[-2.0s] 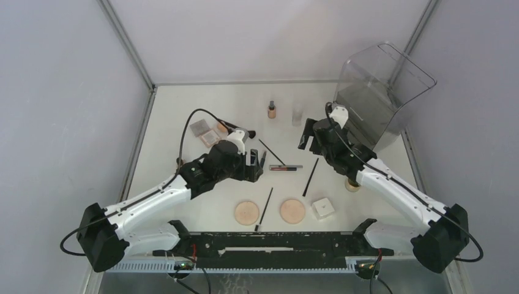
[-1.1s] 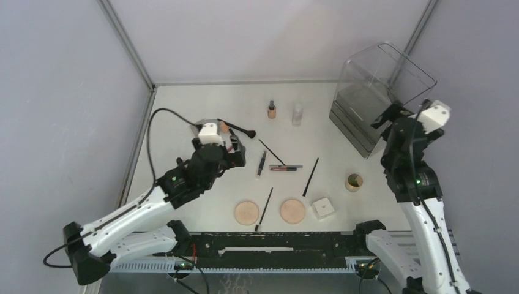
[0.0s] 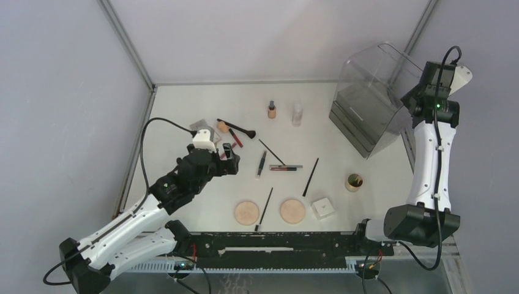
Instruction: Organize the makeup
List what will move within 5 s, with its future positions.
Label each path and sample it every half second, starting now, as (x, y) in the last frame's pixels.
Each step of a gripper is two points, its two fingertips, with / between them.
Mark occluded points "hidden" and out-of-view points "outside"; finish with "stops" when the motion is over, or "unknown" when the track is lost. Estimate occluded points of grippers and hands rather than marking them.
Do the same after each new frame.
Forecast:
clear acrylic makeup organizer: (375, 99) (374, 100) (366, 102) (363, 108) stops
smoky organizer drawer: (357, 129) (355, 130) (347, 132) (343, 139) stops
robot's left gripper: (215, 156)/(238, 156) (223, 159)/(246, 161) (260, 138)/(281, 141) (279, 136)/(299, 138) (306, 142)/(320, 138) (316, 146)/(327, 140) (323, 143)/(330, 138) (329, 144)/(334, 140) (332, 144)/(336, 140) (335, 142)/(338, 140) (335, 140)/(335, 140)
robot's right gripper: (412, 100)/(417, 105) (407, 100)/(407, 100) (390, 104)/(390, 104) (398, 113)/(398, 113) (384, 109)/(399, 120) (380, 117)/(396, 127) (379, 117)/(395, 126) (375, 118)/(392, 126) (373, 120)/(390, 127) stops

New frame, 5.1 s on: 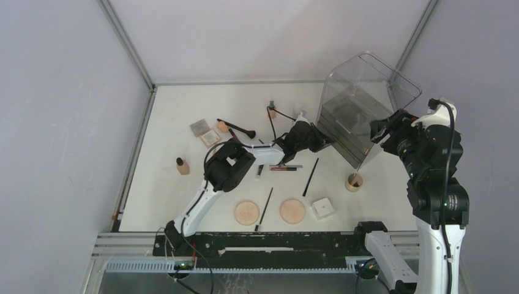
smoky organizer drawer: (345, 139) (337, 146) (335, 148) stops
round beige powder puff: (293, 211) (293, 211) (293, 211) (293, 211) (293, 211) (293, 211) (293, 211) (293, 211) (293, 211) (292, 204) (292, 197)
robot's left gripper: (334, 141)/(334, 141) (319, 150)/(319, 150) (308, 154)/(311, 153) (265, 121)/(272, 120) (216, 150)/(225, 147) (214, 154)/(223, 152) stops
robot's right gripper: (372, 121)/(389, 127) (369, 122)/(386, 129) (366, 123)/(383, 129) (314, 156)/(330, 153) (318, 150)/(335, 149) (319, 156)/(336, 155) (311, 159)/(328, 159) (312, 156)/(330, 155) (290, 205)/(309, 197) (293, 210)/(302, 206) (298, 167)/(298, 167)

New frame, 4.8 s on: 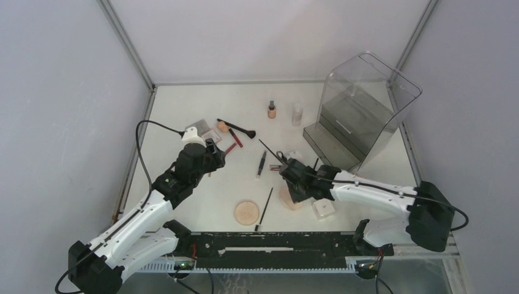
smoky organizer drawer: (332, 150) (332, 150) (332, 150) (332, 150) (332, 149) (335, 145) stops
round beige powder puff: (292, 197) hidden hidden (315, 140) (315, 139) (318, 133) stops
robot's left gripper: (212, 156)/(223, 153) (221, 157)/(233, 154) (226, 155)/(241, 152) (238, 148)/(255, 146) (264, 140)/(281, 141) (278, 138)/(294, 139) (303, 126)/(318, 125) (277, 139)/(292, 139) (240, 142)/(256, 142) (235, 146)/(252, 146) (235, 147)/(251, 147)
robot's right gripper: (295, 196)/(295, 196) (330, 141)/(330, 141) (326, 137)/(335, 137) (326, 121)/(337, 122) (346, 117)/(356, 119) (341, 109)/(348, 110) (337, 103)/(348, 105) (320, 144)/(331, 144) (323, 152)/(333, 151) (324, 151)/(331, 148) (325, 151)/(325, 151)

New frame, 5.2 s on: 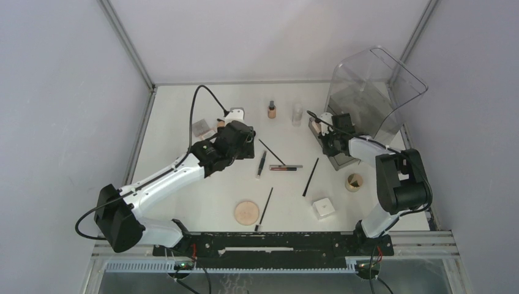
round beige powder puff: (318, 130) (315, 134) (310, 138) (308, 140) (310, 140) (312, 140) hidden hidden (329, 137) stops
robot's left gripper: (234, 147)/(251, 147) (237, 151)/(254, 152) (237, 151)/(254, 153) (237, 150)/(254, 152) (230, 143)/(247, 143) (225, 144)/(242, 144) (223, 144)/(240, 143) (217, 149)/(234, 147) (210, 155)/(229, 152) (175, 159)/(198, 148) (176, 162)/(199, 150)
robot's right gripper: (326, 151)/(326, 151) (325, 157)/(325, 157) (319, 161)/(319, 161) (310, 166)/(325, 156) (295, 137)/(314, 126) (307, 140)/(310, 139) (308, 137)/(308, 137) (323, 128)/(324, 127) (295, 134)/(315, 124) (260, 181)/(277, 169) (254, 211)/(263, 200)

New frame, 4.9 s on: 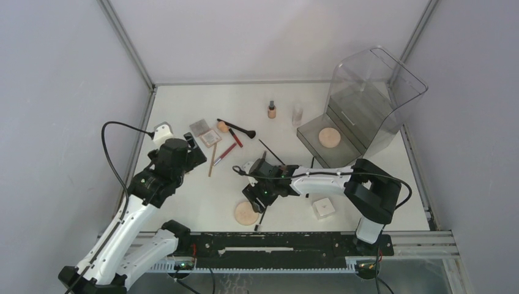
round beige powder puff: (329, 137) (329, 137) (329, 137) (329, 137) hidden (337, 156) hidden hidden hidden hidden (337, 156)
round beige powder puff: (247, 213) (258, 186) (269, 158) (306, 127) (326, 138) (329, 137) hidden hidden hidden hidden (329, 137)
orange makeup sponge: (222, 127) (222, 127) (222, 127) (222, 127) (222, 127) (222, 127) (222, 127) (222, 127) (222, 127) (220, 125) (261, 120)
robot's left gripper: (176, 162)/(199, 150) (177, 162)/(200, 150) (176, 161)/(199, 150) (180, 159)/(203, 149) (181, 159)/(204, 149) (183, 138)/(206, 129) (188, 118)/(205, 111) (209, 126)/(223, 120) (218, 127)/(222, 125) (213, 121)/(213, 121) (262, 119)/(262, 119)
robot's right gripper: (255, 211)/(264, 200) (249, 211)/(250, 210) (252, 187)/(252, 187) (315, 129)/(315, 129) (339, 149)/(341, 149) (320, 143)/(337, 143) (306, 144)/(323, 142) (309, 146)/(325, 144) (314, 145)/(330, 144) (315, 144)/(332, 143) (330, 136)/(347, 138)

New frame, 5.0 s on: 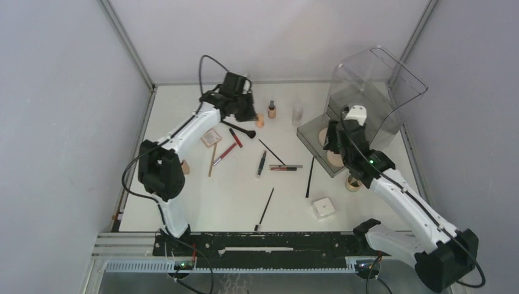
orange makeup sponge: (259, 120) (318, 129) (323, 146) (323, 153) (324, 153) (324, 153) (324, 153) (324, 153) (324, 153) (324, 153) hidden
square grey eyeshadow palette: hidden (200, 128) (200, 128) (200, 128) (200, 128) (200, 128) (200, 128) (200, 128) (198, 126) (194, 122) (214, 129)
robot's left gripper: (258, 119)/(258, 119) (320, 124)/(326, 124) (287, 110)/(307, 111) (214, 113)/(235, 107) (192, 130)/(211, 122) (189, 128)/(207, 119) (191, 133)/(208, 123) (191, 133)/(207, 123) (192, 132)/(205, 123) (189, 127)/(202, 118) (209, 132)/(224, 123)
robot's right gripper: (328, 137)/(345, 139) (350, 137)/(368, 141) (350, 141)/(368, 145) (345, 142)/(363, 146) (343, 141)/(360, 145) (341, 141)/(358, 144) (341, 141)/(358, 144) (340, 140)/(356, 144) (339, 140)/(356, 143) (338, 141)/(355, 144) (293, 143)/(311, 146)

